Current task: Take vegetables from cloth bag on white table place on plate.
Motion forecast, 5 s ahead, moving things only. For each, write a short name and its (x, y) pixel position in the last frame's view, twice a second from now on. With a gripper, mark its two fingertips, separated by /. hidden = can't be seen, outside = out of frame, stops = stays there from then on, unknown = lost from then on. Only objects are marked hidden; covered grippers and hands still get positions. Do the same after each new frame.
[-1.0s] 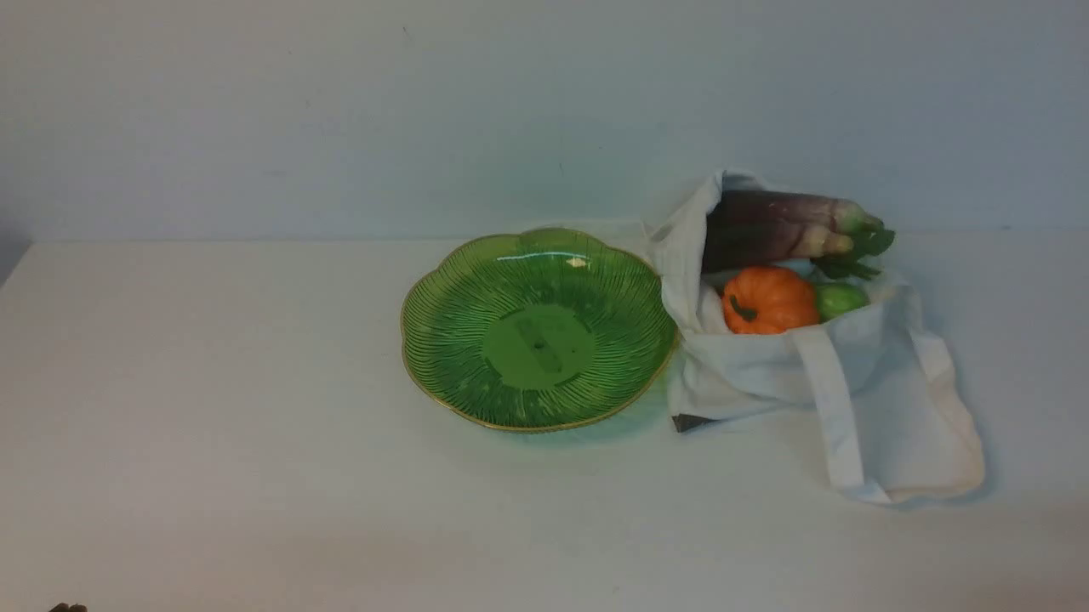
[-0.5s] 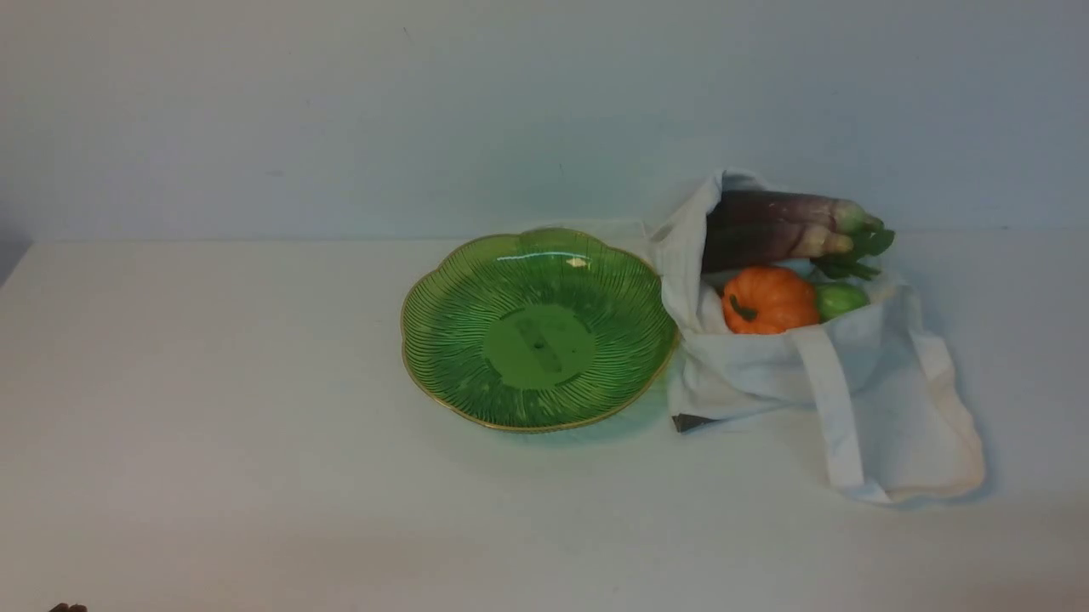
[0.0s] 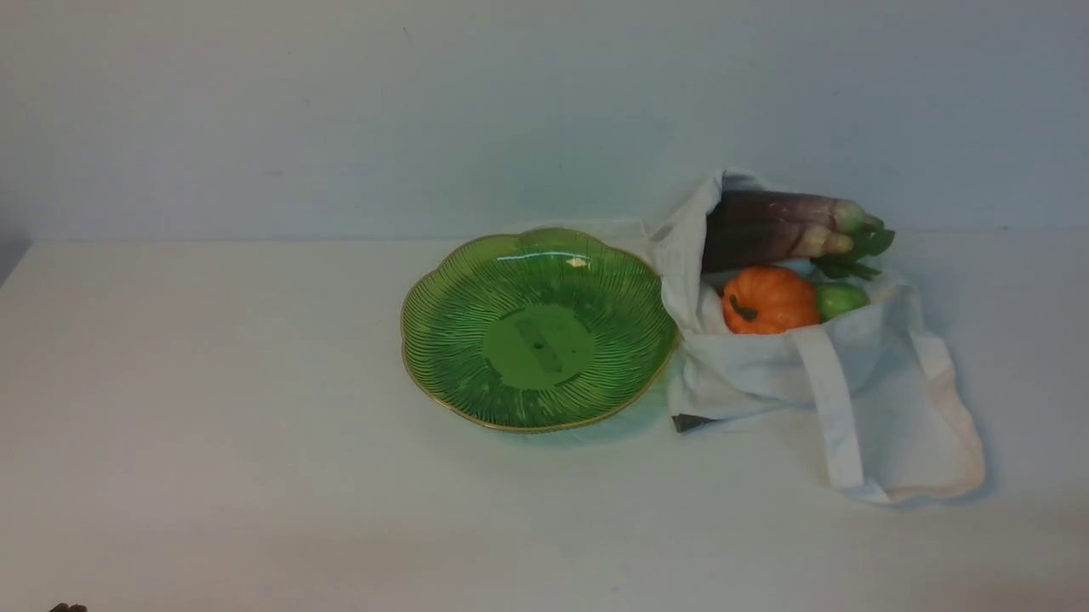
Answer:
purple eggplant with pale stem: (766, 245) (766, 245) (766, 245) (766, 245) (766, 245) (764, 239) (758, 209) (751, 179) (601, 244) (540, 325) (540, 338)
robot's right gripper: outside outside outside outside (966, 309)/(975, 311) (777, 243)/(838, 247) (781, 246)/(807, 248) (887, 211)/(918, 208) (579, 250)/(605, 241) (548, 319)/(587, 296) (602, 158)/(652, 120)

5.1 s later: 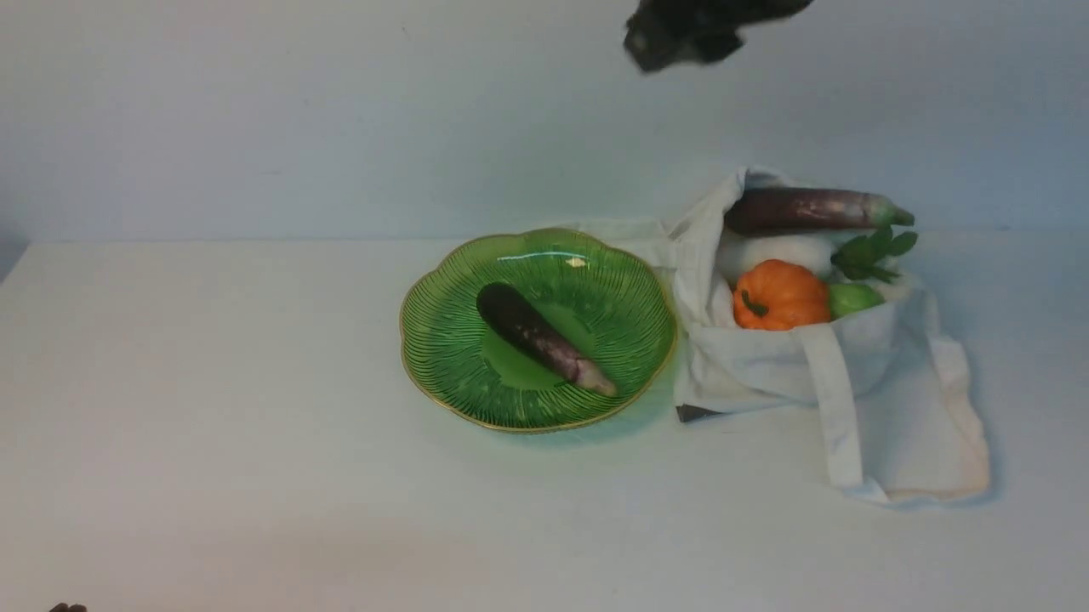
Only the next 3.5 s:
robot's right gripper: (645, 46)/(686, 17) outside (1059, 359)/(1059, 359) (1030, 396)/(1030, 396) (1005, 444)/(1005, 444) outside outside outside

